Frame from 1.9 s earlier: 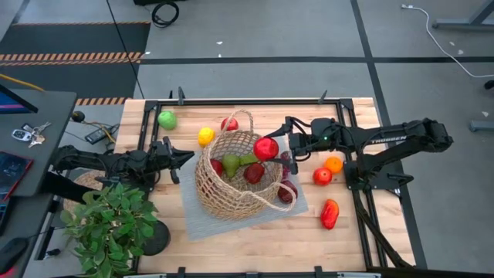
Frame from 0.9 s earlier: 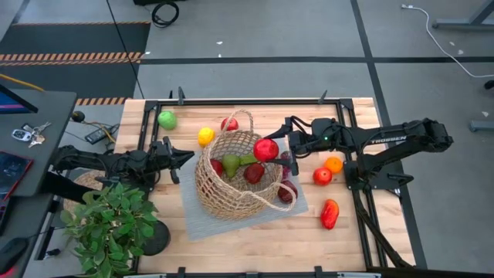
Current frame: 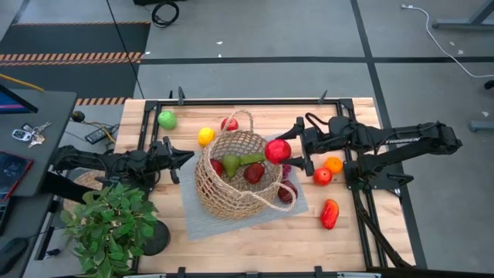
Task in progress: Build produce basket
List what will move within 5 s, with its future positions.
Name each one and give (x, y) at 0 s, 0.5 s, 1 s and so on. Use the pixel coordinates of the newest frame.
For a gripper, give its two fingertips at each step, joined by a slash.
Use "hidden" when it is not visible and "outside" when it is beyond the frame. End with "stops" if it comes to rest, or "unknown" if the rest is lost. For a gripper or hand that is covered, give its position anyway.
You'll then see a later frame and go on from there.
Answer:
red pomegranate: (277, 151) (273, 151) (269, 157) (265, 162) (258, 161) (249, 156) (244, 153) (247, 151) (251, 153) stops
robot's right gripper: (279, 161)/(275, 140) (275, 161)/(271, 140) (272, 166)/(269, 146) (262, 173)/(261, 151) (255, 175)/(255, 153) (245, 169)/(248, 147) (240, 164)/(243, 142) (244, 163)/(247, 139) (253, 168)/(248, 145) (255, 173)/(247, 155) (252, 169)/(247, 147)

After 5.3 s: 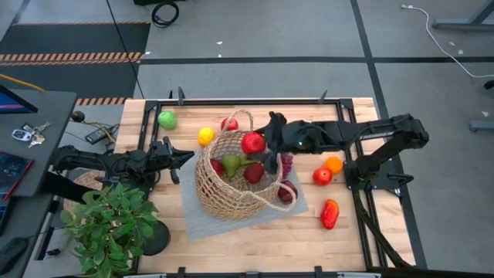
red pomegranate: (253, 144) (254, 149) (251, 147) (254, 146) (254, 146) (246, 154) (244, 154) (245, 153) stops
robot's right gripper: (249, 153)/(254, 133) (251, 154)/(257, 143) (250, 149)/(249, 137) (252, 150)/(251, 139) (250, 149)/(254, 137) (239, 161)/(246, 147) (243, 165)/(249, 149) (247, 167)/(248, 149) (244, 165)/(247, 146) (258, 159)/(262, 138) (293, 173)/(298, 154)

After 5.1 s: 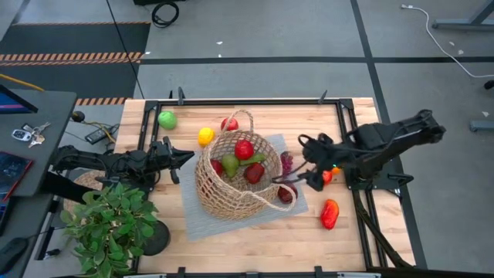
red-orange mango: (330, 214) (330, 214) (330, 214) (330, 214) (329, 214) (328, 213) (326, 213) (326, 208) (320, 176) (300, 153) (281, 137)
robot's right gripper: (298, 177)/(304, 158) (316, 195)/(322, 178) (318, 203)/(327, 187) (327, 216)/(344, 213) (324, 214)/(341, 212) (321, 217)/(338, 214) (323, 220)/(339, 215) (324, 214)/(337, 210) (314, 184)/(325, 179) (294, 163)/(300, 154) (274, 141)/(277, 125)

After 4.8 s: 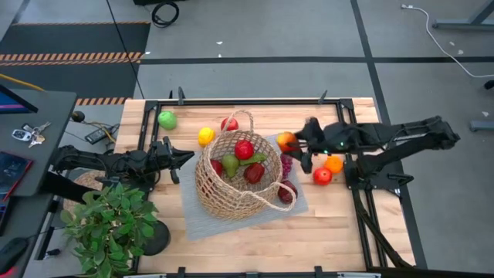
red-orange mango: (288, 142) (270, 130) (271, 137) (273, 135) (280, 140) (281, 128) (281, 116) (282, 104) (284, 90) (285, 86) (263, 111)
robot's right gripper: (283, 152)/(287, 139) (265, 139)/(266, 121) (268, 149)/(266, 131) (269, 143)/(266, 125) (283, 156)/(273, 138) (296, 163)/(281, 147) (289, 153)/(277, 135) (275, 114)/(276, 94) (274, 94)/(282, 78) (279, 88)/(292, 76) (257, 118)/(260, 103)

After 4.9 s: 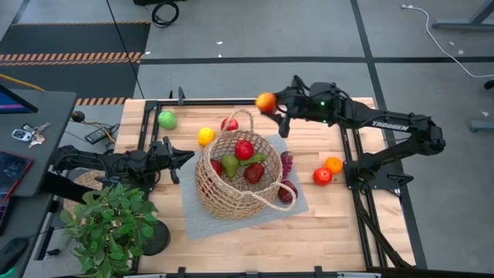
red-orange mango: (267, 103) (247, 139) (247, 151) (252, 155) (245, 171) (241, 191) (240, 198) stops
robot's right gripper: (262, 111)/(267, 96) (247, 148)/(244, 135) (249, 161)/(248, 146) (256, 164)/(253, 148) (257, 159)/(254, 138) (274, 150)/(277, 130) (290, 158)/(295, 139) (296, 167)/(301, 151) (291, 192)/(291, 174) (285, 201)/(285, 183) (282, 204)/(281, 185)

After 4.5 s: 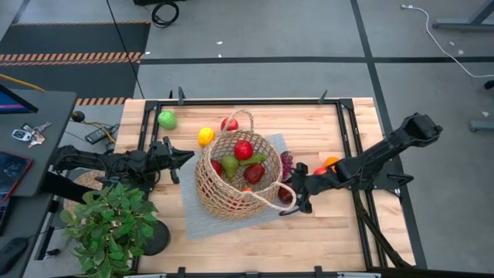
dark red round fruit: (287, 192) (288, 192) (289, 192) (291, 190) (298, 182) (298, 167) (296, 154) (296, 137) (294, 127) (285, 123) (276, 120)
robot's right gripper: (285, 201)/(285, 183) (282, 204)/(281, 185) (284, 204)/(282, 186) (287, 198)/(285, 180) (293, 188)/(294, 172) (295, 170)/(295, 155) (297, 157)/(295, 141) (295, 142)/(297, 125) (294, 132)/(296, 113) (287, 124)/(288, 103) (270, 123)/(272, 102)

